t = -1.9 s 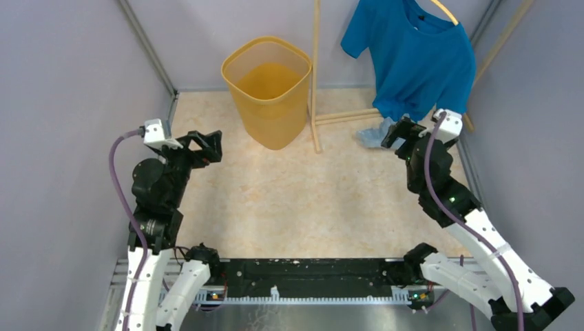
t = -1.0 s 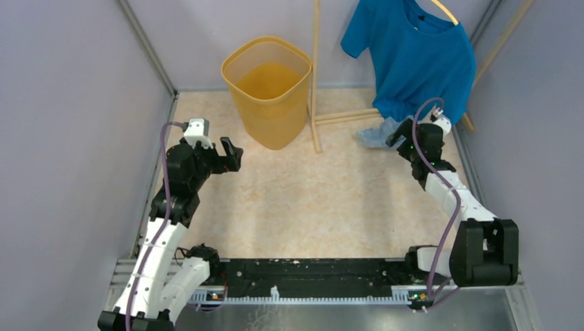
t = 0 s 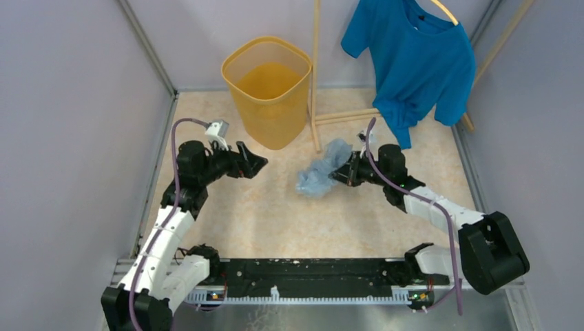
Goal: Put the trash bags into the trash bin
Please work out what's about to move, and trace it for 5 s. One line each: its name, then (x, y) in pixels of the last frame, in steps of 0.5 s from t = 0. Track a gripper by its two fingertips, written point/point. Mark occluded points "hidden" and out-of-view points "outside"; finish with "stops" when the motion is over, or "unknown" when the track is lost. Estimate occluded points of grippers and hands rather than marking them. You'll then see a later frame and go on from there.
light blue plastic trash bag: (324, 170) (320, 185) (316, 194) (313, 199) (309, 199) (302, 193) (295, 188) (291, 187) (287, 186) (290, 189) (304, 195)
robot's left gripper: (248, 157)/(267, 160) (293, 198)/(309, 203) (292, 204)/(307, 208) (296, 205)/(299, 205) (282, 186)/(282, 186) (258, 177)/(258, 177) (262, 186)/(262, 186) (261, 185)/(261, 185) (258, 182)/(258, 182) (247, 181)/(247, 181) (242, 183)/(267, 182)
robot's right gripper: (329, 175)/(329, 175) (322, 190)/(323, 190) (322, 193)/(332, 192) (333, 168)/(348, 166) (334, 186)/(335, 185) (343, 180)/(354, 178) (324, 204)/(341, 190) (312, 192)/(322, 176) (311, 203)/(316, 191) (316, 192)/(316, 192) (321, 178)/(321, 178)

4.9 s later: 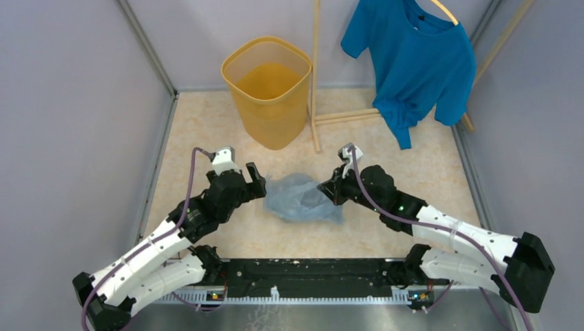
light blue plastic trash bag: (302, 198) (312, 183) (319, 174) (324, 170) (329, 175) (332, 177) (339, 175) (345, 174) stops
robot's left gripper: (237, 184)/(263, 180) (293, 196)/(306, 209) (305, 197)/(319, 203) (307, 186)/(317, 186) (307, 180)/(323, 181) (277, 197)/(294, 191) (306, 201)/(316, 187) (327, 192)/(332, 177) (319, 196)/(322, 179) (332, 193)/(336, 181) (303, 164)/(303, 164)
robot's right gripper: (319, 185)/(319, 185) (332, 165)/(332, 165) (328, 167)/(328, 167) (320, 173)/(320, 173) (335, 165)/(335, 165) (338, 165)/(338, 165) (338, 164)/(338, 164) (338, 168)/(338, 168) (339, 167)/(339, 167) (339, 167)/(339, 167) (352, 165)/(352, 165)

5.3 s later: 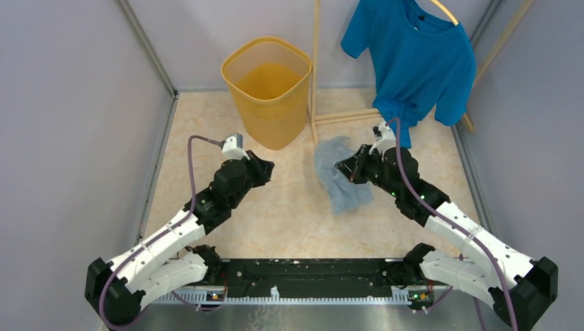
light blue plastic trash bag: (342, 175) (332, 170) (322, 155) (320, 166) (335, 185) (351, 183) (353, 182) (351, 178) (344, 173) (325, 172) (328, 180)
robot's left gripper: (270, 164)/(273, 163) (304, 188)/(313, 190) (331, 188)/(335, 188) (297, 186)/(312, 187) (275, 199)/(295, 198) (295, 203)/(310, 200) (323, 199)/(334, 198) (325, 189)/(325, 189) (308, 177)/(308, 177) (280, 160)/(280, 160) (289, 197)/(290, 197)
robot's right gripper: (337, 163)/(337, 163) (326, 153)/(326, 153) (298, 176)/(298, 176) (324, 159)/(324, 159) (366, 168)/(366, 168) (384, 181)/(384, 181) (385, 180)/(385, 180) (385, 179)/(385, 179) (382, 179)/(382, 179) (367, 174)/(367, 174) (370, 178)/(370, 178)

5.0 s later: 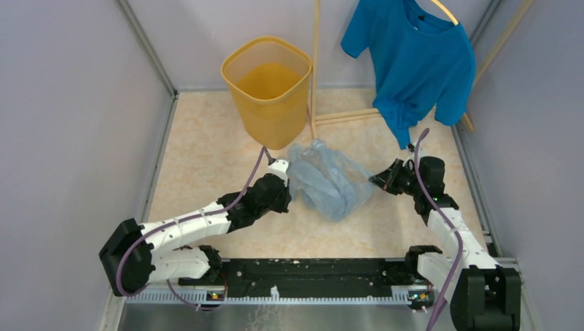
light blue plastic trash bag: (328, 180) (328, 181) (326, 182) (326, 183) (327, 171) (328, 154) (323, 69) (334, 99) (337, 124) (322, 136) (316, 146)
robot's left gripper: (289, 197)/(291, 198) (271, 187)/(292, 190) (273, 199)/(286, 196) (282, 194)/(290, 191) (278, 191)/(278, 191) (271, 141)/(271, 141) (260, 120)/(260, 120) (278, 94)/(278, 94) (278, 176)/(278, 176) (238, 88)/(238, 88) (269, 203)/(269, 203)
robot's right gripper: (370, 178)/(370, 178) (371, 178)/(371, 178) (370, 177)/(370, 177) (369, 177)/(369, 177) (367, 179)/(367, 179) (372, 138)/(372, 138) (394, 128)/(394, 128) (393, 101)/(393, 101) (364, 173)/(364, 173) (433, 108)/(433, 108) (363, 196)/(363, 196)

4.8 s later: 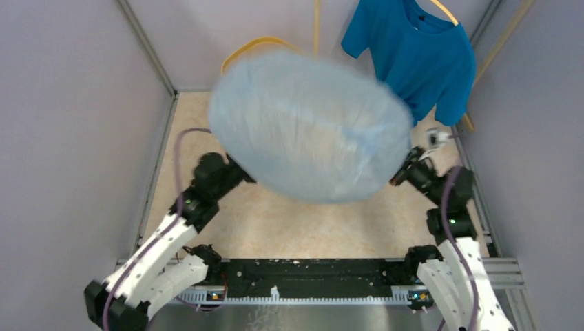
light blue plastic trash bag: (310, 126) (333, 126) (344, 73) (306, 157) (295, 153) (294, 168) (272, 196) (282, 204) stops
robot's left gripper: (273, 159)/(273, 159) (263, 98)/(263, 98) (271, 178)/(271, 178) (253, 154)/(253, 154) (264, 199)/(264, 199) (248, 146)/(248, 146) (295, 153)/(295, 153) (295, 154)/(295, 154) (296, 154)/(296, 154) (296, 153)/(296, 153) (291, 151)/(291, 151)
robot's right gripper: (371, 157)/(371, 157) (407, 112)/(407, 112) (368, 169)/(368, 169) (376, 153)/(376, 153) (355, 200)/(355, 200) (363, 157)/(363, 157) (318, 161)/(318, 161) (309, 164)/(310, 164) (304, 172)/(308, 168) (309, 169)/(323, 161) (324, 182)/(342, 177)

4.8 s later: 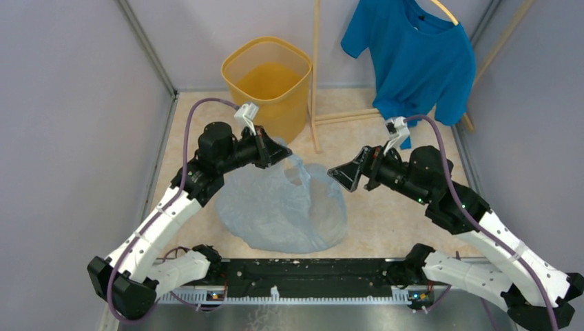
light blue plastic trash bag: (280, 203) (279, 202) (277, 202) (277, 201) (277, 200) (312, 198) (362, 188) (381, 181) (366, 174) (373, 153) (390, 120)
yellow trash bin: (268, 91) (268, 91) (268, 91) (268, 91) (268, 91) (268, 91) (268, 91) (270, 91) (274, 100) (283, 124) (295, 151)
robot's left gripper: (291, 151)/(291, 151) (293, 152)/(293, 152) (291, 152)/(291, 152) (290, 151)/(290, 151) (289, 149)/(289, 149) (252, 139)/(276, 140) (241, 103)/(269, 96) (244, 98)/(260, 93) (239, 102)/(246, 100) (237, 118)/(237, 118) (252, 134)/(252, 134)
robot's right gripper: (328, 170)/(348, 164) (303, 189)/(325, 183) (292, 173)/(312, 170) (293, 168)/(307, 164) (295, 171)/(298, 170) (341, 165)/(341, 165) (382, 157)/(382, 157) (392, 151)/(392, 151) (381, 142)/(381, 142) (376, 114)/(376, 114) (419, 24)/(419, 24)

